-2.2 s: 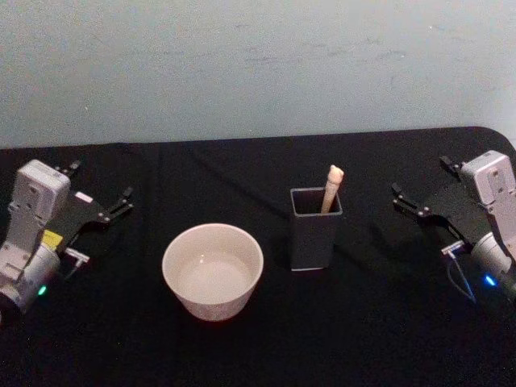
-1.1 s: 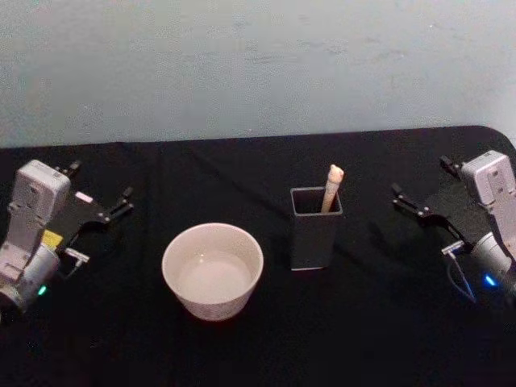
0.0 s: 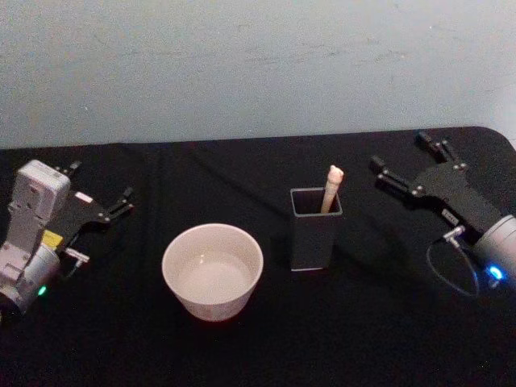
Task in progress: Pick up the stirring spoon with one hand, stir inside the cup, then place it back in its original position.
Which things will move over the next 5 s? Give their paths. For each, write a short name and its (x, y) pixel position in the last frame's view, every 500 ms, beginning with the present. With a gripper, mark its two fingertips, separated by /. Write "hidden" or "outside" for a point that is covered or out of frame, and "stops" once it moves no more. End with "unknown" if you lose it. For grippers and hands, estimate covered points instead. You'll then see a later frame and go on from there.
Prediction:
metal spoon with cream handle: (324, 214) (324, 214) (324, 214) (324, 214) (324, 214) (325, 213) (325, 213) (326, 212) (326, 208) (325, 191) (328, 163)
robot's right gripper: (376, 161)/(421, 138) (340, 192)/(380, 166) (325, 187)/(364, 163) (317, 183)/(355, 161) (317, 183)/(355, 161) (320, 180)/(352, 162) (329, 175)/(344, 167) (333, 174)/(342, 169) (329, 171)/(338, 166) (335, 146)/(343, 142) (345, 114)/(354, 110)

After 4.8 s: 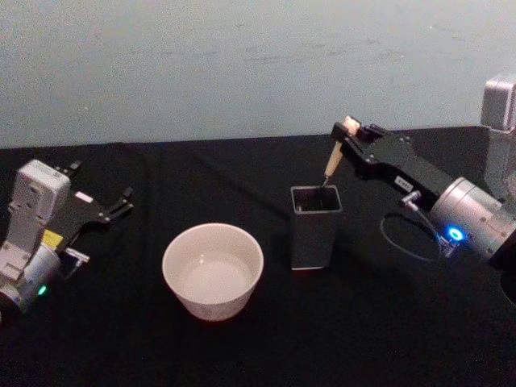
metal spoon with cream handle: (327, 174) (328, 146) (298, 148) (275, 180) (251, 211) (242, 231) (235, 248) (223, 246) (211, 244) (215, 232) (235, 231)
robot's right gripper: (341, 127)/(349, 123) (346, 98)/(355, 94) (313, 101)/(322, 96) (271, 137)/(279, 131) (249, 170)/(257, 163) (240, 190)/(247, 182) (228, 211)/(235, 202) (209, 221)/(215, 212) (197, 217)/(204, 207) (204, 193)/(211, 185) (231, 192)/(237, 183)

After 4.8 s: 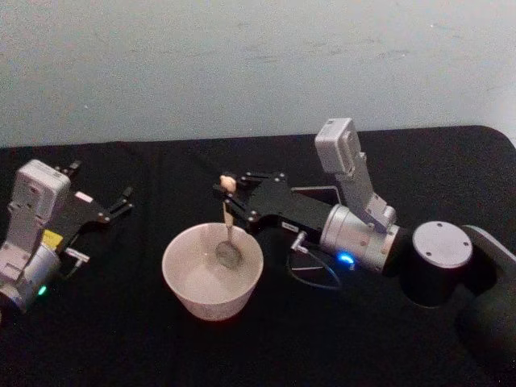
metal spoon with cream handle: (229, 223) (244, 243) (225, 263) (205, 262) (212, 232) (229, 232) (240, 237) (229, 235) (218, 233) (230, 224) (242, 240)
robot's right gripper: (220, 187)/(227, 179) (240, 209)/(246, 199) (223, 238)/(228, 227) (197, 232)/(203, 221) (203, 196)/(210, 186) (227, 191)/(234, 182) (238, 209)/(245, 200) (225, 228)/(231, 217) (208, 203)/(215, 193) (225, 187)/(232, 178) (239, 204)/(246, 195)

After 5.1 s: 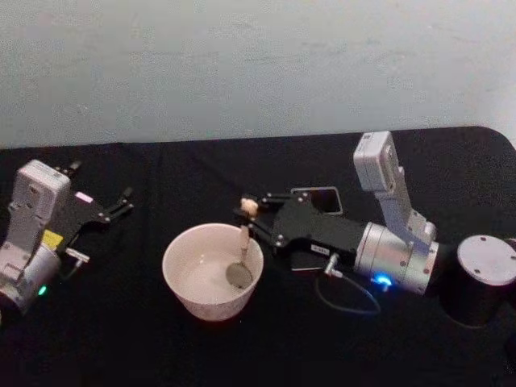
metal spoon with cream handle: (244, 244) (225, 260) (213, 243) (227, 228) (235, 218) (245, 195) (262, 170) (289, 152) (315, 141) (332, 146) (331, 163)
robot's right gripper: (240, 212)/(246, 202) (220, 228)/(226, 218) (207, 209)/(214, 200) (224, 196)/(231, 187) (235, 184)/(242, 175) (247, 157)/(255, 149) (266, 125)/(275, 118) (302, 105)/(311, 100) (332, 96)/(341, 92) (352, 99)/(361, 95) (352, 116)/(360, 111)

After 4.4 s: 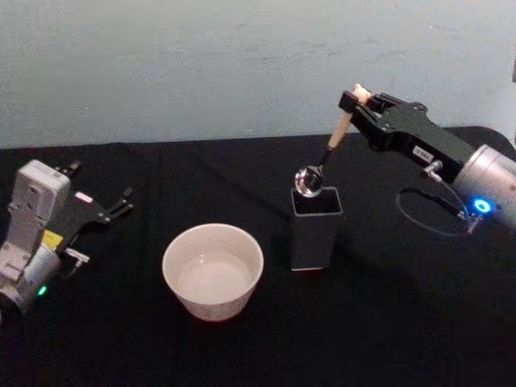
metal spoon with cream handle: (332, 143) (331, 160) (330, 177) (328, 193) (326, 203) (325, 211) stops
robot's right gripper: (349, 97)/(358, 93) (354, 111)/(363, 107) (345, 134)/(353, 128) (333, 152)/(341, 146) (328, 166)/(336, 160) (326, 172)/(334, 166) (326, 174)/(334, 168) (326, 175)/(334, 168) (322, 176)/(336, 166) (314, 182)/(343, 160) (313, 180)/(349, 153)

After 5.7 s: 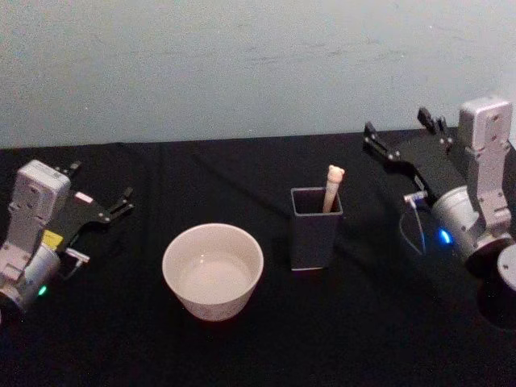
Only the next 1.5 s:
robot's right gripper: (372, 131)/(423, 117) (372, 183)/(419, 167) stops

